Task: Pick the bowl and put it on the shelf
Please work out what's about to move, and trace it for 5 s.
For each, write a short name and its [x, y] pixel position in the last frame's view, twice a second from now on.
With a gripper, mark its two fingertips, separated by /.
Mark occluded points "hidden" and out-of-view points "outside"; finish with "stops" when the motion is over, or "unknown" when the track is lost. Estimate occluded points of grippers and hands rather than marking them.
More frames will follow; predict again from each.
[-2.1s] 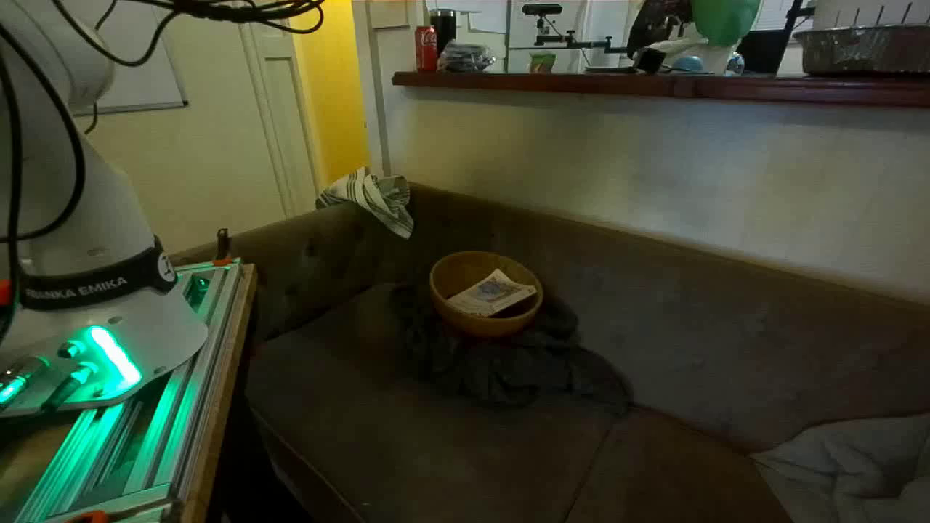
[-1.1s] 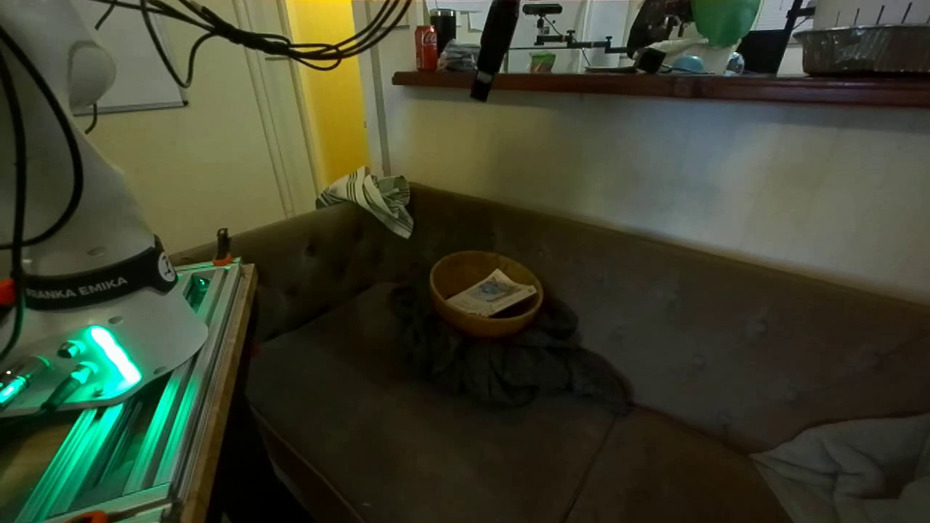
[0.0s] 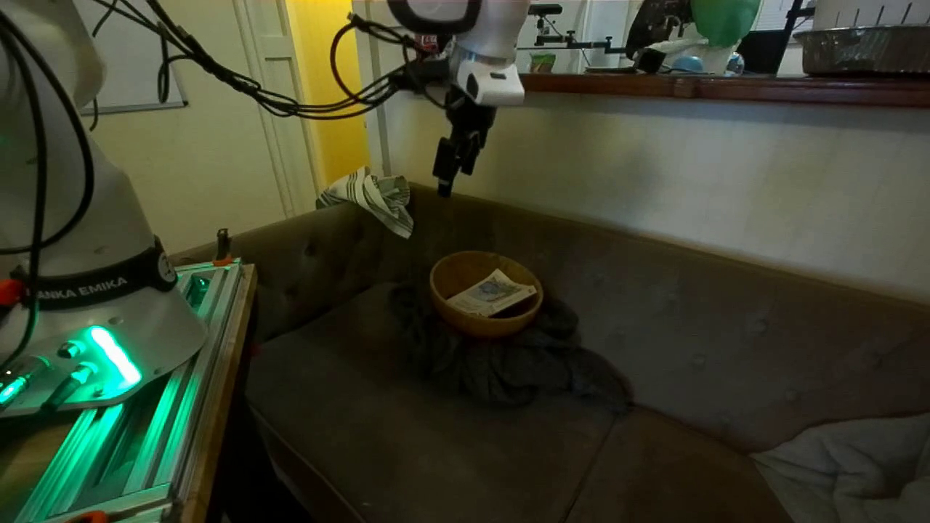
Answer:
wooden bowl: [487, 293] [487, 293] [487, 293] [487, 293] [487, 293] [487, 293] [487, 293] [485, 293] [484, 292] [486, 278] [488, 264]
white paper packet: [491, 293] [491, 293] [491, 293] [491, 293] [491, 293] [491, 293] [491, 293] [491, 293] [490, 292] [493, 275] [497, 259]
gripper: [446, 195]/[467, 175] [425, 246]/[454, 228] [441, 284]/[469, 268] [436, 299]/[461, 284] [424, 300]/[450, 288] [429, 310]/[454, 297] [435, 317]/[450, 309] [442, 318]/[447, 315] [443, 308]/[447, 305] [432, 298]/[436, 295] [435, 278]/[439, 275]

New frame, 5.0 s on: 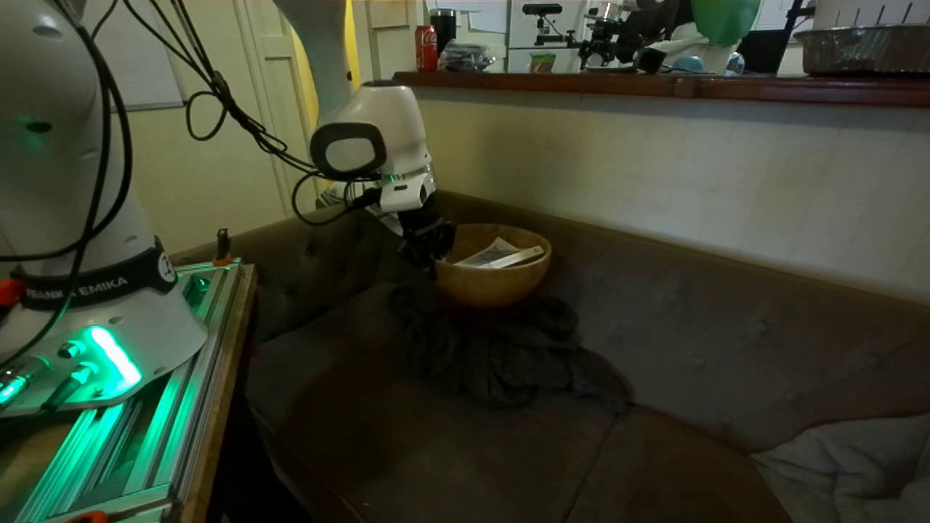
wooden bowl: [488, 264] [502, 239] [498, 241] [516, 250] [541, 224] [541, 193] [539, 186] [541, 198] [584, 162] [631, 104] [660, 47]
white paper packet: [497, 259] [509, 230] [506, 232] [525, 239] [549, 214] [548, 183] [546, 176] [550, 188] [591, 153] [636, 96] [662, 39]
gripper: [435, 278]/[439, 275] [443, 245]/[448, 242] [436, 250]/[442, 247] [457, 265]/[462, 262] [490, 244]/[494, 240] [495, 217]/[499, 212] [495, 210]/[499, 205] [495, 219]/[499, 214] [532, 191]/[537, 186] [566, 149]/[571, 143] [601, 77]/[606, 70]

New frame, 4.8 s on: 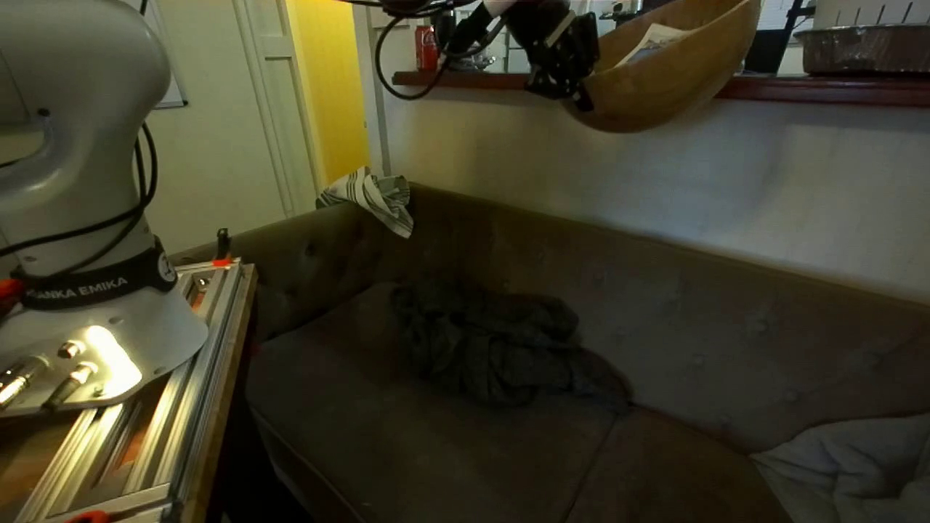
wooden bowl: [660, 61] [661, 26] [661, 15] [661, 15] [661, 16] [652, 39] [620, 68] [601, 55] [590, 62] [579, 87] [539, 153]
white paper packet: [663, 52] [660, 20] [660, 9] [660, 9] [660, 9] [650, 34] [617, 65] [602, 52] [593, 58] [582, 82] [539, 145]
gripper: [587, 110]/[592, 103] [603, 63]/[608, 55] [602, 65]/[607, 57] [602, 65]/[607, 57] [601, 65]/[606, 57] [597, 72]/[602, 65] [565, 120]/[569, 114] [565, 103]/[567, 96] [567, 99]/[569, 92] [552, 125]/[554, 119] [518, 185]/[520, 180]

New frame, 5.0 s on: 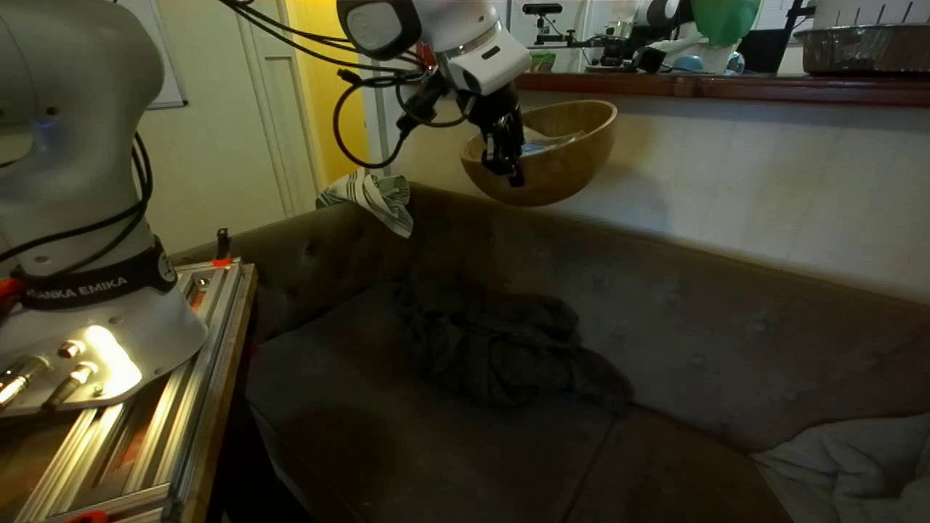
wooden bowl: [539, 153] [530, 141] [521, 129] [518, 140] [516, 155] [534, 111] [552, 56] [549, 54] [563, 21] [581, 3] hidden
white paper packet: [539, 145] [530, 136] [520, 128] [516, 140] [514, 156] [527, 115] [541, 64] [538, 61] [544, 32] hidden hidden
gripper: [518, 185]/[520, 180] [521, 178]/[521, 173] [527, 164]/[526, 159] [527, 163]/[526, 158] [536, 180]/[532, 177] [565, 146]/[560, 142] [597, 53]/[592, 52] [594, 58]/[588, 57] [597, 10]/[591, 10] outside outside

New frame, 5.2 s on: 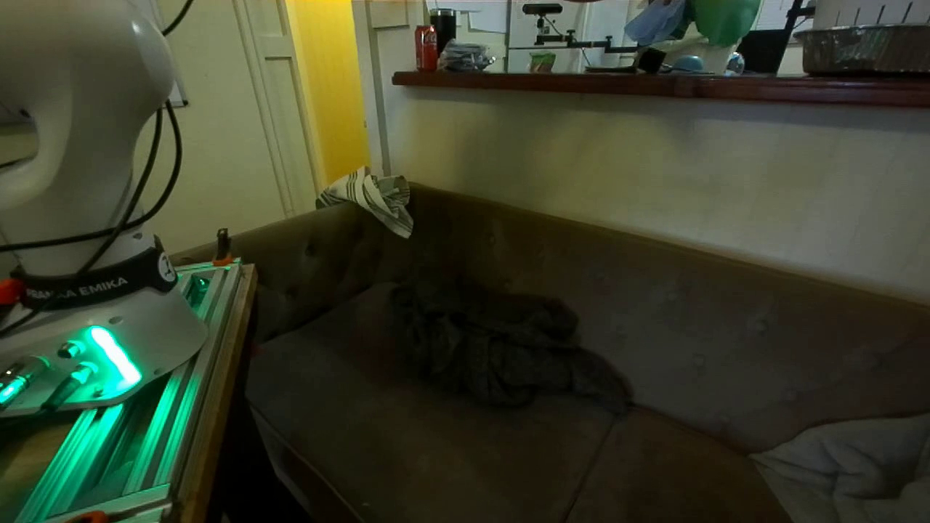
wooden bowl: hidden [584, 0] [587, 0] [592, 0] [592, 0] [593, 0] [593, 0] [593, 0] [594, 0] [596, 10] [600, 28]
gripper: outside outside outside outside outside outside outside outside outside [609, 23]/[608, 21] [626, 32]/[624, 31]

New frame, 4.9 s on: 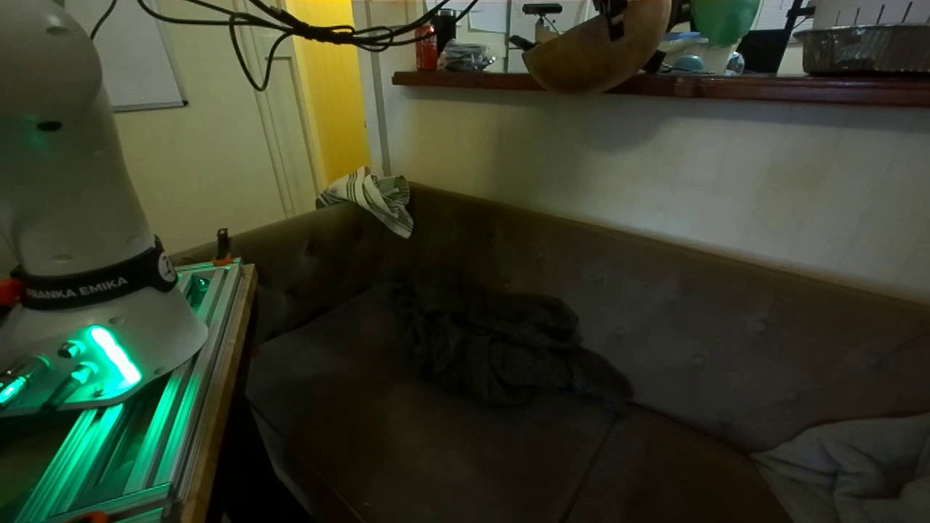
wooden bowl: [597, 32] [609, 16] [614, 12] [616, 11] [617, 11] [609, 16] [596, 10] [584, 4] [577, 0] stops
gripper: [619, 36]/[617, 35] [639, 22]/[635, 19] [650, 14]/[646, 12] [650, 14]/[646, 12] [649, 17]/[645, 15] [637, 28]/[634, 26] outside outside outside [599, 3]/outside outside

